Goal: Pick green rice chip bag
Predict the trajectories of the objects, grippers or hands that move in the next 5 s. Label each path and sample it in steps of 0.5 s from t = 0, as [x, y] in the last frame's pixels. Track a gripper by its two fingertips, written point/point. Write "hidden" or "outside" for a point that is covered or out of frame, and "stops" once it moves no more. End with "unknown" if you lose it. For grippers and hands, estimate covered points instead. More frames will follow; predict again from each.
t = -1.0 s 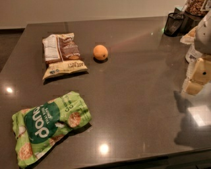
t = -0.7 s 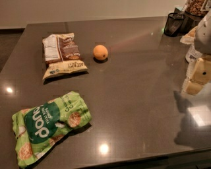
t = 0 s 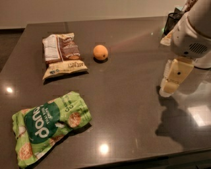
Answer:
green rice chip bag: [49, 125] [49, 125] [49, 125] [49, 125] [49, 125] [49, 125] [48, 125] [47, 126] [48, 128] [55, 119] [62, 109]
robot gripper: [164, 95]/[162, 43] [142, 102]/[136, 51] [125, 110]/[117, 59] [108, 115]/[101, 65] [93, 121]/[87, 71] [85, 126]/[80, 77] [78, 126]/[75, 87] [75, 121]/[72, 96] [76, 111]/[74, 99] [80, 97]/[78, 87] [84, 85]/[82, 75]

